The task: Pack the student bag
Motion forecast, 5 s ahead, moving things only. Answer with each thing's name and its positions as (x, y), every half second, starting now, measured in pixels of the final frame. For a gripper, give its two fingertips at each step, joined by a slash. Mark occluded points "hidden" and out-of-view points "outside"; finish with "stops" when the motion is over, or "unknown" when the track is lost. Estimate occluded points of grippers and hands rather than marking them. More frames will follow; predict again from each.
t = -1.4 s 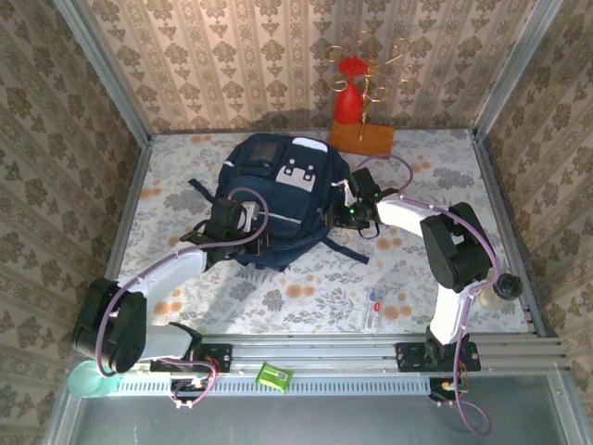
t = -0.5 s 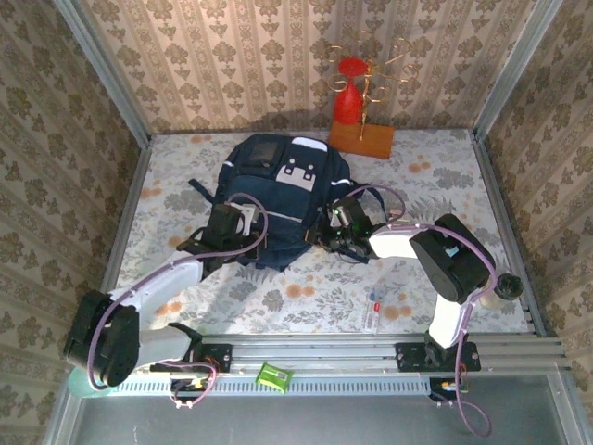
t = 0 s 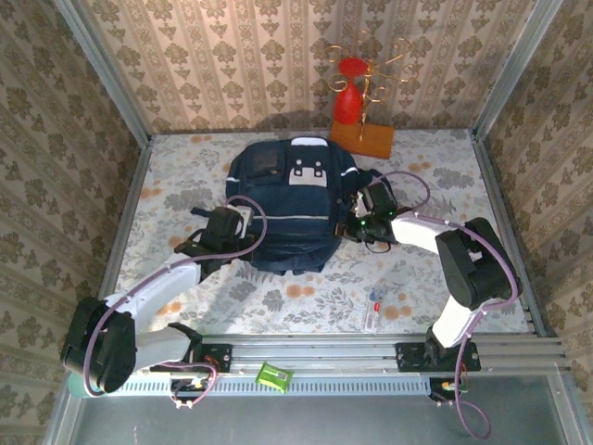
navy blue backpack: (290, 204) (285, 206) (281, 208) (279, 209) (281, 209) stops
left gripper: (257, 244)/(256, 249) (260, 248)/(258, 254) (262, 253)/(260, 258) (273, 253)/(268, 259) (294, 246)/(285, 257) (315, 239)/(303, 254) (321, 235)/(310, 248) (309, 221)/(302, 231) (303, 213)/(298, 221) (301, 212)/(296, 219) (299, 210)/(294, 218)
right gripper: (337, 227)/(336, 234) (339, 225)/(338, 231) (340, 223)/(340, 229) (342, 221)/(342, 228) (345, 221)/(345, 227) (347, 220)/(347, 226) (348, 220)/(348, 226) (350, 217)/(350, 226) (357, 206)/(357, 225) (363, 210)/(363, 227) (370, 214)/(368, 228)

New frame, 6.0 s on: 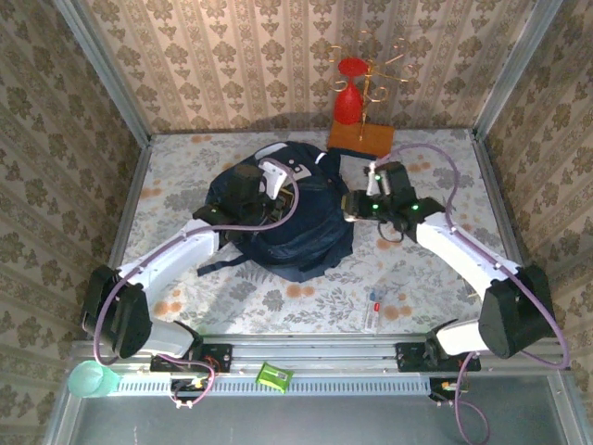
small white eraser: (349, 213) (301, 203) (279, 207) hidden hidden hidden hidden hidden hidden hidden hidden
clear stationery case with red label: (372, 311) (372, 311) (372, 311) (372, 311) (370, 309) (347, 279) (312, 229) (298, 207) stops
left gripper: (292, 197)/(289, 203) (289, 183)/(287, 189) (286, 182)/(284, 188) (288, 191)/(286, 197) (288, 193)/(286, 199) stops
right gripper: (345, 198)/(346, 215) (303, 189)/(299, 203) (306, 210)/(302, 226) (341, 272)/(341, 290) (355, 293)/(356, 306) (340, 265)/(340, 276) (310, 213)/(308, 224) (312, 186)/(307, 206) (389, 207)/(408, 229) (423, 219)/(451, 245) (418, 236)/(449, 264)

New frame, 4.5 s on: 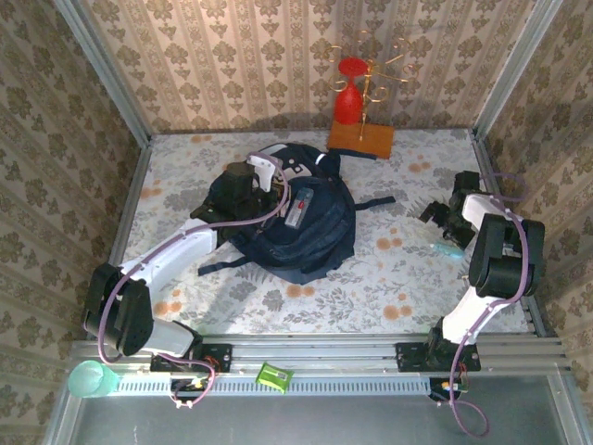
light blue correction tape: (448, 250) (439, 255) (437, 253) (414, 235) (305, 212) hidden hidden hidden hidden hidden hidden
left gripper: (287, 197)/(285, 203) (287, 197)/(285, 203) (286, 197)/(284, 203) (286, 197)/(284, 203) (286, 196)/(284, 202) (291, 201)/(289, 208) (296, 207)/(293, 214) (300, 212)/(297, 220) (309, 215)/(305, 238) (257, 205)/(262, 220) (261, 209)/(265, 222)
right gripper: (423, 219)/(451, 245) (418, 236)/(449, 264) (426, 248)/(447, 264) (409, 229)/(417, 240) (306, 198)/(303, 213) (316, 202)/(314, 215) (326, 205)/(325, 218) (336, 209)/(335, 220) (347, 192)/(346, 206) (295, 225)/(296, 242) (298, 215)/(299, 231)

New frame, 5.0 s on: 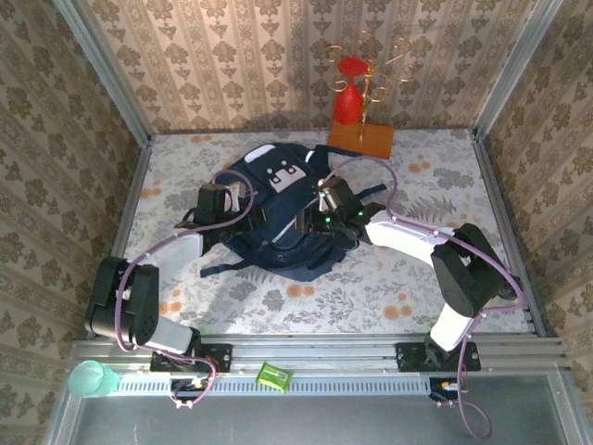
left gripper: (261, 210)/(265, 222) (270, 221)/(272, 229) (271, 223)/(273, 230) (271, 223)/(273, 230) (271, 223)/(273, 230) (272, 223)/(274, 230) (272, 223)/(274, 230) (272, 224)/(274, 230) (272, 226)/(273, 232) (267, 227)/(269, 233) (263, 228)/(265, 235)
right gripper: (298, 215)/(299, 231) (312, 222)/(312, 240) (278, 254)/(282, 271) (263, 257)/(268, 269) (257, 256)/(261, 264) (259, 256)/(263, 264) (267, 253)/(271, 261) (274, 251)/(277, 259) (294, 257)/(296, 267) (303, 255)/(308, 271) (312, 254)/(320, 275)

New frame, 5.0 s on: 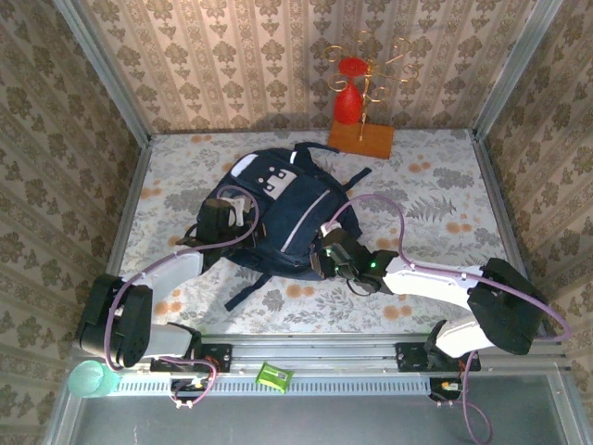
left gripper: (263, 228)/(265, 235) (263, 228)/(265, 235) (262, 227)/(264, 234) (262, 226)/(264, 233) (262, 218)/(262, 234) (304, 261)/(296, 279) (296, 263)/(291, 274) (287, 258)/(283, 265) (277, 248)/(273, 254) (285, 244)/(281, 251) (293, 240)/(288, 248)
right gripper: (312, 254)/(320, 275) (308, 254)/(315, 271) (308, 254)/(314, 266) (314, 248)/(318, 261) (318, 244)/(321, 255) (316, 245)/(319, 255) (321, 237)/(323, 248) (321, 233)/(323, 244) (316, 231)/(319, 242) (314, 233)/(317, 244) (312, 235)/(315, 247)

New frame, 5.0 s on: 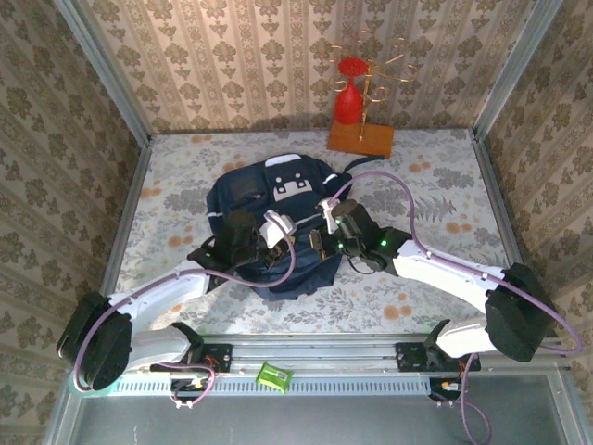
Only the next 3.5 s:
navy blue backpack: (277, 224) (271, 226) (274, 228) (276, 231) (277, 237) (274, 237) (278, 231) (279, 231)
left gripper: (293, 240)/(288, 248) (285, 242)/(281, 250) (296, 243)/(292, 251) (308, 242)/(304, 250) (300, 243)/(298, 251) (291, 242)/(290, 249) (300, 216)/(306, 247) (176, 191)/(232, 194)
right gripper: (312, 235)/(315, 247) (314, 226)/(316, 237) (320, 224)/(323, 234) (321, 230)/(324, 241) (318, 234)/(322, 245) (313, 230)/(318, 241) (362, 212)/(364, 230) (406, 219)/(461, 226)

